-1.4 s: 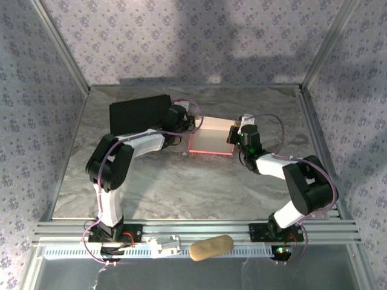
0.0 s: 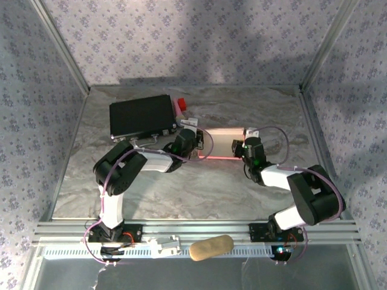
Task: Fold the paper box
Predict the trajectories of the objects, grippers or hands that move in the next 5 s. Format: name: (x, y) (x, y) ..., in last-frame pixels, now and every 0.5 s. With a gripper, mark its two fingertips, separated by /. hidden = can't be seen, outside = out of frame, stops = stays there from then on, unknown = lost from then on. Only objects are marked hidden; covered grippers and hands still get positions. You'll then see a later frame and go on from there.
robot's left gripper: (200, 131)/(200, 131) (202, 133)/(202, 133) (201, 133)/(202, 133) (202, 133)/(202, 133) (203, 130)/(203, 130) (202, 130)/(202, 130) (202, 127)/(202, 127) (201, 123)/(201, 123) (198, 130)/(199, 130) stops
robot's right gripper: (236, 141)/(240, 141) (236, 145)/(245, 147) (249, 137)/(258, 142) (261, 104)/(267, 113) (243, 119)/(247, 126) (242, 126)/(245, 131) (242, 125)/(245, 130) (241, 124)/(244, 129) (239, 125)/(241, 132) (240, 130)/(242, 137) (242, 132)/(244, 138)

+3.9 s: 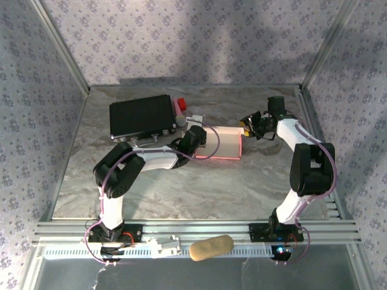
pink paper box: (219, 143) (219, 144) (219, 145) (220, 143) (220, 139) (219, 136) (218, 135) (219, 135) (219, 137) (220, 140) (221, 143)
robot's left gripper: (198, 129)/(199, 129) (199, 129)/(199, 129) (200, 130)/(200, 130) (200, 129)/(201, 129) (198, 127)/(199, 127) (199, 120)/(199, 120) (198, 118)/(198, 118) (199, 118)/(199, 118) (199, 123)/(200, 123) (200, 129)/(201, 129) (199, 143)/(207, 143)
robot's right gripper: (240, 124)/(242, 130) (239, 129)/(242, 136) (242, 132)/(244, 138) (243, 129)/(245, 133) (240, 126)/(242, 131) (240, 123)/(243, 128) (240, 121)/(242, 126) (237, 119)/(238, 124) (237, 124)/(238, 128) (237, 134)/(239, 136) (238, 137)/(241, 140)

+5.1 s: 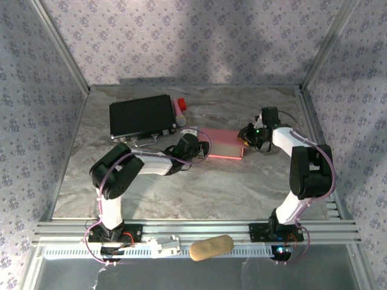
robot's left gripper: (199, 145)/(207, 145) (201, 160)/(209, 160) (190, 156)/(200, 154) (195, 143)/(201, 140) (201, 147)/(205, 145) (202, 149)/(204, 148) (201, 151)/(202, 151) (196, 150)/(203, 149) (192, 143)/(200, 142) (195, 149)/(201, 148) (197, 149)/(200, 148)
robot's right gripper: (238, 137)/(241, 139) (239, 138)/(241, 140) (239, 139)/(241, 140) (239, 139)/(241, 140) (239, 139)/(241, 141) (239, 140)/(242, 142) (243, 143)/(249, 146) (240, 146)/(247, 148) (240, 146)/(245, 149) (240, 146)/(245, 148) (243, 146)/(250, 150)

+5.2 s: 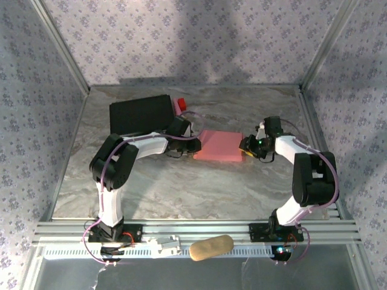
pink paper box: (220, 146) (219, 145) (218, 145) (218, 145) (217, 145) (216, 145) (214, 143) (211, 142) (213, 139) (213, 140) (212, 144)
robot's left gripper: (197, 148)/(200, 148) (197, 148)/(199, 148) (197, 148)/(199, 148) (196, 148)/(199, 148) (196, 148)/(197, 148) (195, 148)/(195, 147) (192, 147)/(192, 147) (184, 149)/(189, 147) (179, 139)/(185, 132) (185, 146)/(189, 132) (196, 147)/(196, 140)
robot's right gripper: (240, 148)/(245, 151) (240, 147)/(245, 150) (237, 150)/(241, 152) (238, 151)/(241, 153) (240, 144)/(247, 150) (235, 147)/(242, 153) (231, 144)/(236, 150) (229, 143)/(231, 147) (232, 137)/(234, 142) (232, 143)/(233, 148) (231, 144)/(232, 149)

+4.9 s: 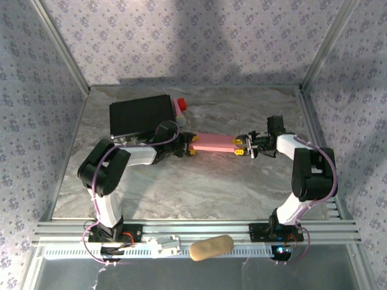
pink paper box: (213, 143) (205, 148) (188, 152) (178, 154) stops
robot's left gripper: (196, 148)/(197, 139) (187, 150)/(188, 144) (165, 157)/(166, 151) (158, 159)/(159, 154) stops
robot's right gripper: (232, 143)/(232, 149) (232, 140)/(235, 150) (224, 143)/(231, 143) (206, 145)/(212, 142) (200, 146)/(204, 142) (201, 144)/(205, 141) (201, 143)/(203, 142) (200, 143)/(201, 143) stops

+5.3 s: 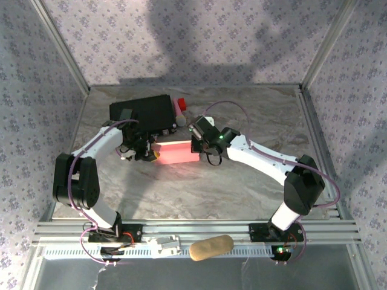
robot's left gripper: (158, 157)/(158, 152) (158, 157)/(158, 151) (145, 163)/(148, 144) (138, 143)/(148, 139) (141, 148)/(148, 150) (145, 141)/(149, 143) (146, 140)/(150, 142) (149, 139)/(149, 139) (150, 143)/(150, 143) (152, 145)/(152, 145) (152, 150)/(152, 150)

